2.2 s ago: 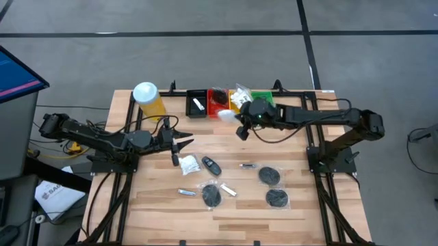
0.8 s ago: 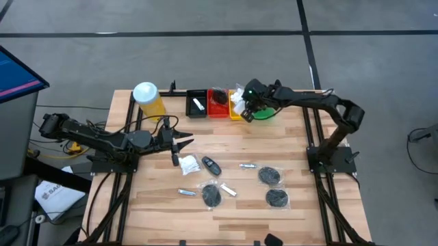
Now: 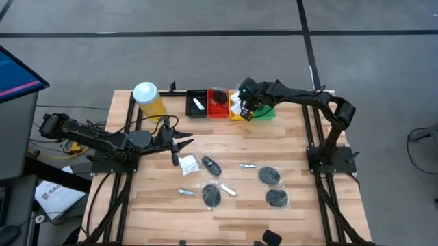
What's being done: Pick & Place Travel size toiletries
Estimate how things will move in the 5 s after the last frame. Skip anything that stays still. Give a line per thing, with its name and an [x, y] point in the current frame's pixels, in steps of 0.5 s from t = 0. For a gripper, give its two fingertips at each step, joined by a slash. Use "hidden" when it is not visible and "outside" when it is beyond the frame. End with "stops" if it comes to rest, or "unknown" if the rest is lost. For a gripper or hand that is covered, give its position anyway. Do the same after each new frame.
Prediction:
dark travel-size bottle: [211, 165] [211, 165] [211, 165] [211, 165] [211, 165] [211, 165] [210, 164] [209, 163] [209, 161] [207, 160] [206, 157]
robot's right gripper: [248, 105]/[249, 103] [244, 108]/[248, 101] [233, 128]/[237, 120] [223, 154]/[225, 145] [220, 167]/[223, 157] [216, 175]/[219, 166] [214, 174]/[218, 166] [213, 173]/[217, 165] [215, 167]/[218, 160] [213, 167]/[217, 160] [213, 162]/[217, 156]

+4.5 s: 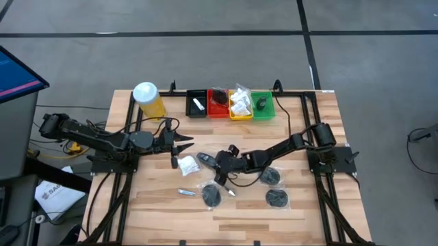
dark travel-size bottle: [207, 160] [206, 157] [204, 154] [203, 152] [203, 152] [203, 152] [203, 152] [204, 152] [204, 154] [204, 156] [205, 158]
robot's left gripper: [194, 138]/[194, 142] [194, 138]/[194, 142] [194, 138]/[194, 142] [198, 144]/[199, 148] [201, 147]/[201, 157] [202, 145]/[203, 156] [202, 146]/[202, 157] [203, 150]/[203, 158] [203, 150]/[203, 158] [204, 153]/[203, 161] [204, 155]/[204, 162]
robot's right gripper: [213, 167]/[217, 160] [213, 162]/[217, 156] [216, 158]/[217, 156] [215, 163]/[217, 158] [214, 165]/[218, 156] [214, 165]/[218, 156] [214, 165]/[218, 156] [213, 165]/[218, 156] [214, 164]/[218, 155] [215, 162]/[219, 153] [207, 162]/[210, 153]

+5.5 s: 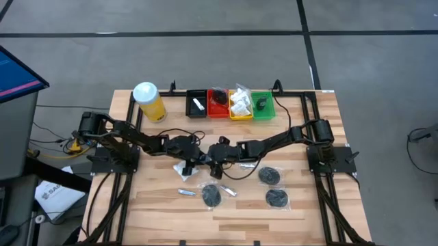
dark travel-size bottle: [206, 159] [207, 159] [208, 159] [210, 158] [221, 146] [233, 129] hidden hidden hidden hidden hidden
robot's left gripper: [205, 156]/[204, 164] [209, 157]/[208, 165] [209, 157]/[208, 165] [209, 155]/[208, 164] [203, 149]/[203, 158] [197, 150]/[197, 158] stops
robot's right gripper: [206, 163]/[209, 153] [206, 163]/[209, 153] [208, 163]/[210, 155] [209, 163]/[211, 155] [217, 152]/[220, 144] [243, 127]/[248, 121] [259, 119]/[265, 113] [265, 114]/[271, 109] [265, 113]/[271, 108] [263, 112]/[270, 107] [261, 111]/[269, 105]

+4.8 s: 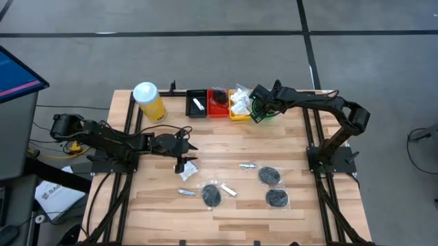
silver nail clipper: [248, 166] [248, 166] [248, 166] [248, 166] [248, 166] [246, 165] [244, 165] [243, 165] [241, 165] [228, 157] [215, 148]
robot's right gripper: [261, 111]/[268, 106] [260, 110]/[268, 104] [254, 125]/[259, 119] [250, 144]/[252, 139] [249, 163]/[250, 158] [249, 168]/[251, 163] [250, 170]/[252, 165] [248, 170]/[249, 168] [244, 169]/[245, 167] [233, 160]/[233, 158] [217, 148]/[217, 146]

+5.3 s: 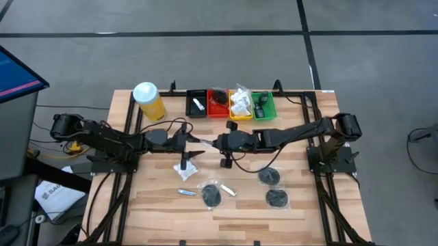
silver nail clipper: [208, 143] [206, 143] [205, 142] [205, 143] [205, 143] [206, 144] [204, 133] [200, 115] hidden hidden hidden
robot's left gripper: [206, 142]/[206, 151] [206, 137]/[207, 146] [206, 139]/[207, 145] [206, 140]/[207, 144] [206, 143]/[206, 145] [206, 144]/[206, 146] [206, 136]/[206, 137] [200, 111]/[201, 112] [192, 96]/[193, 97] [199, 96]/[200, 96] [198, 100]/[199, 101]
robot's right gripper: [213, 145]/[213, 143] [209, 145]/[209, 143] [209, 144]/[209, 142] [208, 143]/[209, 141] [208, 143]/[209, 140] [211, 141]/[212, 136] [220, 144]/[223, 134] stops

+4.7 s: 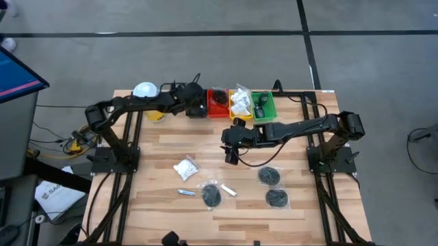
robot's left gripper: [199, 97]/[200, 98] [198, 100]/[199, 101] [198, 100]/[200, 102] [196, 99]/[198, 102] [194, 98]/[198, 104] [193, 123]/[195, 129] [187, 148]/[189, 154] [184, 152]/[186, 157] [184, 155]/[187, 159] [188, 159]/[190, 164] [190, 161]/[190, 161]

